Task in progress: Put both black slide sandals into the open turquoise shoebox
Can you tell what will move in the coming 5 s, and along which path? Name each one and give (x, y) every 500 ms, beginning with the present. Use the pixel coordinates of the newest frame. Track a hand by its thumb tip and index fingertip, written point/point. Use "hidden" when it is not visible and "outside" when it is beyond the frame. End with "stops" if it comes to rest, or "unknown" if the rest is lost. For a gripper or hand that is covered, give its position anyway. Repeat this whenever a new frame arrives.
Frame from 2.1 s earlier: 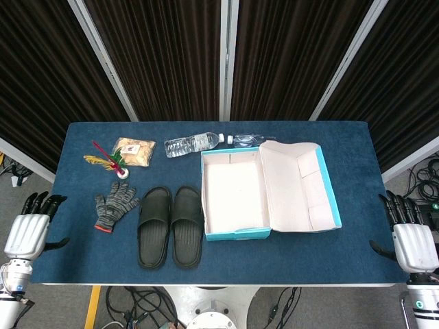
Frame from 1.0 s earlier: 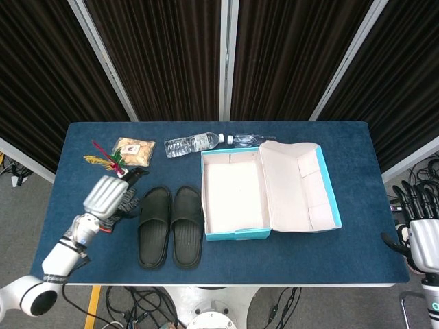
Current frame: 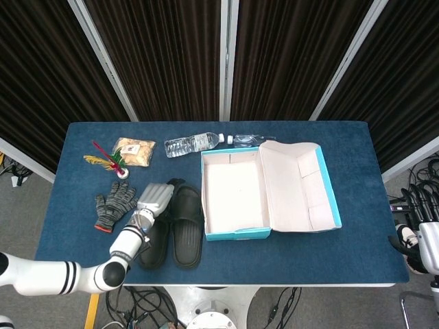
black slide sandal: (187, 227) (187, 227) (187, 227) (184, 221) (177, 202) (216, 182) (240, 179) (247, 184) (252, 193) (251, 195) (248, 194)
left robot hand: (171, 219)/(185, 182) (175, 219)/(190, 188) (180, 217)/(191, 193) (174, 211)/(185, 186) (166, 195)/(171, 167) (202, 177)/(207, 142) (226, 173)/(231, 141) (236, 179)/(241, 150) (242, 189)/(247, 161) (239, 192)/(245, 163) (236, 194)/(241, 162)
right robot hand: (389, 236)/(402, 189) (390, 239)/(404, 191) (391, 239)/(405, 191) (391, 238)/(406, 190) (392, 237)/(407, 189) (391, 235)/(405, 188) (394, 234)/(409, 186) (397, 233)/(412, 185) (399, 231)/(415, 185) stops

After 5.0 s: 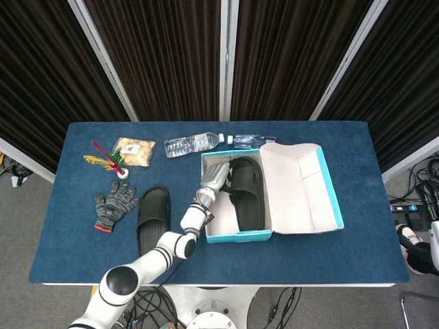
black slide sandal: (154, 227) (154, 227) (154, 227) (154, 227) (154, 227) (153, 230) (153, 213) (193, 188) (221, 176) (224, 177) (222, 184)
left robot hand: (236, 194)/(241, 162) (240, 193)/(245, 151) (214, 187)/(223, 141) (178, 197)/(189, 155) (148, 219)/(158, 186) (145, 222)/(157, 197) (143, 205)/(150, 177) (181, 182)/(186, 150) (211, 171)/(215, 140) (214, 174)/(219, 142) (213, 182)/(218, 151)
right robot hand: (400, 232)/(416, 186) (398, 234)/(415, 188) (395, 235)/(410, 188) (391, 235)/(404, 187) (387, 236)/(399, 188) stops

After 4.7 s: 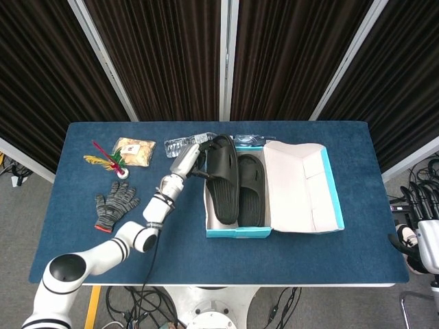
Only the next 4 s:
black slide sandal: (223, 179) (222, 188) (222, 190) stops
left robot hand: (213, 178)/(218, 145) (213, 185)/(218, 156) (213, 190)/(220, 157) (214, 195)/(222, 157) (214, 193)/(221, 154) (214, 192)/(223, 158) (214, 192)/(222, 160) (161, 182)/(163, 151) (91, 205)/(86, 177)
right robot hand: (389, 235)/(401, 187) (388, 234)/(399, 187) (388, 234)/(399, 187) (388, 234)/(399, 188) (389, 235)/(400, 188) (390, 236)/(401, 189) (392, 237)/(405, 190) (396, 236)/(410, 189) (386, 239)/(401, 193)

